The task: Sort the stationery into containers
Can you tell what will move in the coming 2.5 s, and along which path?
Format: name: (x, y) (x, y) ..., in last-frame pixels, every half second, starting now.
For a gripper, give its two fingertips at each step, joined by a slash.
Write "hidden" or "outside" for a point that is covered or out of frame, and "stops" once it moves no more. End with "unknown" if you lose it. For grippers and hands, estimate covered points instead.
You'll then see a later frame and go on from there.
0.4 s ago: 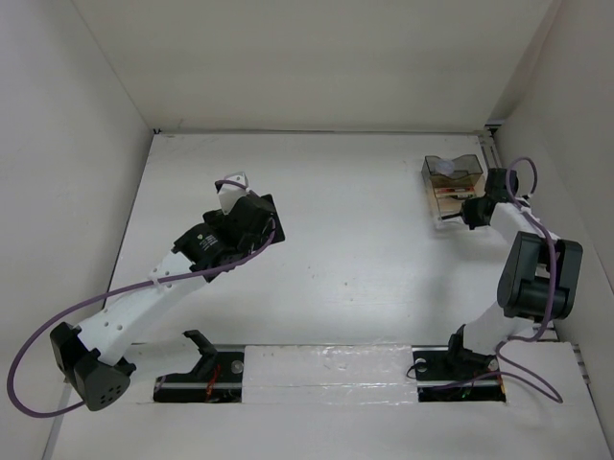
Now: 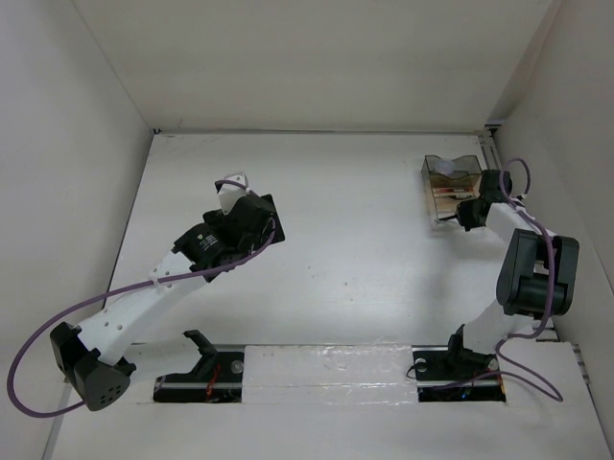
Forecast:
robot's left gripper: (236, 237)/(274, 227) (237, 237)/(275, 227) (238, 237)/(276, 227) (239, 237)/(277, 228) (241, 239)/(278, 229) (225, 232)/(263, 219)
robot's right gripper: (458, 216)/(459, 217) (458, 213)/(458, 214) (455, 213)/(455, 214) (451, 210)/(453, 216) (456, 193)/(460, 206) (418, 177)/(437, 197)

